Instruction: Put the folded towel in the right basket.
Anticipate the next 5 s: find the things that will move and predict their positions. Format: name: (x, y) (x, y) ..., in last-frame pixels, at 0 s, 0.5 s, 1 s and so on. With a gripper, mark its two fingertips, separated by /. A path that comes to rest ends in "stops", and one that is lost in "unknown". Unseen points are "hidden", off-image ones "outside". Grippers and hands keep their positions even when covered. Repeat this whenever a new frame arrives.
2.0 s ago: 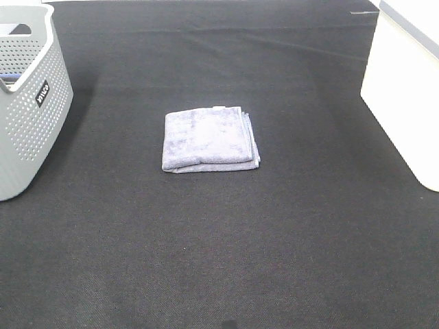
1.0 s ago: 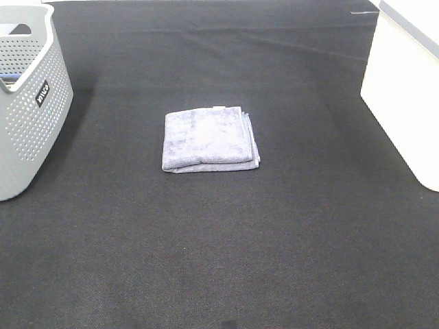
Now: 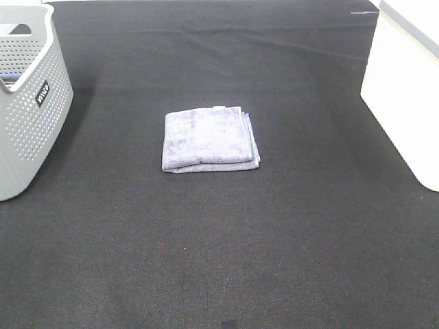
black robot gripper: outside outside outside outside outside outside outside (334, 45)/(378, 48) (270, 76)/(304, 82) (246, 106)/(274, 118) (243, 124)/(270, 136)

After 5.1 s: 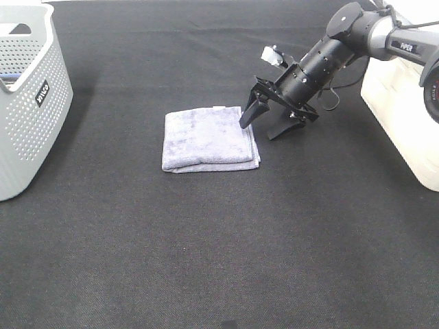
folded lavender towel: (209, 139) (209, 139) (209, 139) (236, 91) (298, 49) (375, 13) (435, 14) hidden hidden hidden hidden
black robot gripper: (242, 127)/(270, 139) (233, 131)/(255, 139) (231, 131)/(238, 134) (239, 70)/(242, 72) outside outside outside outside outside outside outside

